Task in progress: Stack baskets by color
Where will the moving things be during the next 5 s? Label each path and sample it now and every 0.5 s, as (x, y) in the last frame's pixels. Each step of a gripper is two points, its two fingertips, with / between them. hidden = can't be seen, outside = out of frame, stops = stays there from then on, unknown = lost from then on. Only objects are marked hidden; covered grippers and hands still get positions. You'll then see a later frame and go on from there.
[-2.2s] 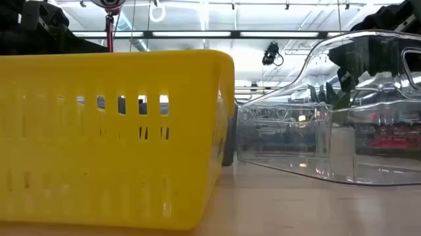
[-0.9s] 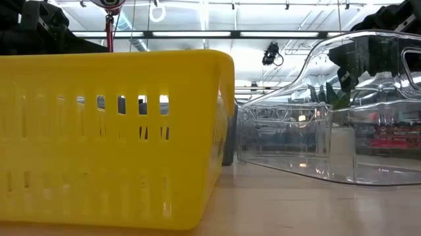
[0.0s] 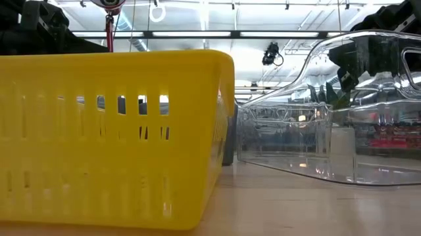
robot's right gripper: (327, 54)/(325, 56) (327, 54)/(325, 56) (326, 12)/(324, 15) (316, 32)/(314, 34) (308, 42)/(304, 48) (311, 47)/(300, 59) (328, 38)/(309, 55) (333, 21)/(308, 43) (382, 29)/(342, 56) outside/(400, 50) outside

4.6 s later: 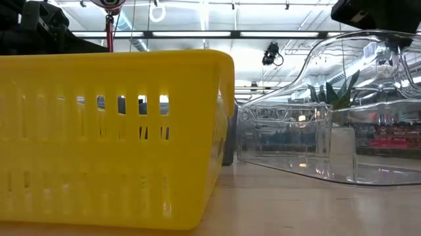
clear plastic bin: (345, 110) (345, 110) (349, 92) (352, 73) (326, 54) (299, 34) (288, 67) (286, 90) (289, 104) (293, 117) (293, 120)
robot's right gripper: outside/(401, 57) outside outside outside outside (317, 29)/(317, 29) (302, 70)/(302, 70) (295, 92)/(295, 92) (304, 95)/(302, 96) (301, 75)/(296, 79) (256, 83)/(251, 84)

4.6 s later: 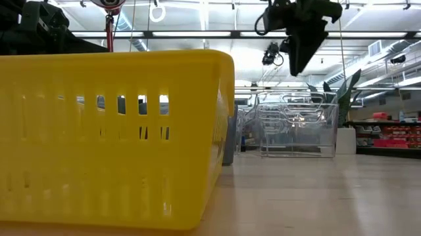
clear plastic bin: (214, 130) (214, 130) (214, 130) (214, 130) (214, 130) (214, 130) (214, 130) (212, 126) (209, 109) (211, 93) (232, 77)
robot's right gripper: (296, 72)/(291, 77) (244, 88)/(240, 88) (227, 94)/(223, 93) (230, 91)/(224, 90) (231, 108)/(225, 107) (236, 120)/(231, 119) (235, 123)/(233, 123) (236, 123)/(235, 123) (229, 105)/(229, 105) (225, 79)/(225, 79) (240, 66)/(240, 66)

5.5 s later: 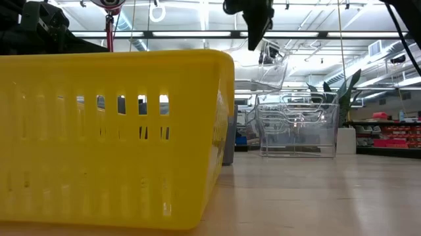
clear plastic bin: (293, 120) (293, 120) (293, 120) (293, 120) (296, 119) (300, 118) stops
clear plastic bin: (250, 66) (258, 64) (270, 63) (283, 62) (292, 65) (299, 71) (304, 82) (303, 100) (303, 104) stops
robot's right gripper: (250, 50)/(250, 50) (253, 47)/(253, 47) (260, 56)/(260, 56) (262, 48)/(262, 48) (270, 60)/(270, 60) (264, 62)/(264, 62) (264, 63)/(266, 63) (258, 63)/(268, 66) (242, 61)/(251, 63) (234, 58)/(244, 61) (233, 35)/(240, 38)

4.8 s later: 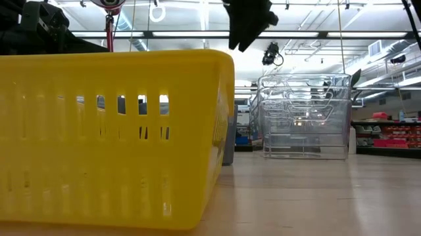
robot's left gripper: (111, 55)/(110, 53) (111, 55)/(110, 53) (111, 55)/(110, 52) (107, 41)/(106, 39) (96, 59)/(94, 52) (84, 75)/(78, 62) (48, 88)/(42, 81) (67, 91)/(65, 90) (95, 110)/(92, 111) (96, 117)/(93, 116) (93, 127)/(91, 127)
robot's right gripper: (231, 49)/(240, 51) (231, 33)/(237, 36) (223, 19)/(230, 26) (225, 7)/(231, 15) (225, 7)/(230, 15) (225, 9)/(231, 17) (225, 10)/(231, 17) (224, 12)/(230, 19) (224, 10)/(230, 17) (225, 5)/(230, 14) (225, 5)/(230, 14)

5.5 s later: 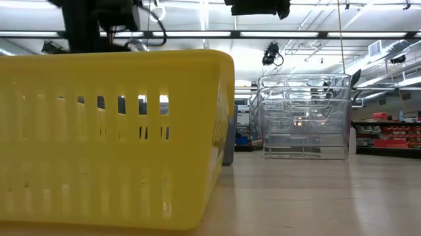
translucent gray basket: (95, 115) (86, 71) (69, 70) (66, 88) (72, 103) (78, 119) stops
translucent gray basket: (196, 132) (196, 132) (196, 132) (196, 132) (196, 132) (196, 132) (196, 132) (196, 121) (196, 91) (196, 62) (196, 45)
robot's left gripper: (99, 111)/(99, 111) (110, 53)/(109, 52) (73, 42)/(73, 41) (65, 64)/(64, 63) (74, 65)/(59, 58) (144, 50)/(136, 48) (185, 83)/(181, 81) (193, 114)/(190, 114) (185, 123)/(184, 123) (207, 74)/(207, 74) (179, 16)/(179, 15)
robot's right gripper: (226, 3)/(231, 12) (226, 4)/(231, 13) (226, 4)/(231, 13) (226, 4)/(231, 13) (226, 4)/(231, 13) (226, 3)/(231, 13) (243, 2)/(248, 11) (252, 8)/(257, 15) (254, 14)/(260, 20) (261, 1)/(264, 6) (260, 23)/(262, 23)

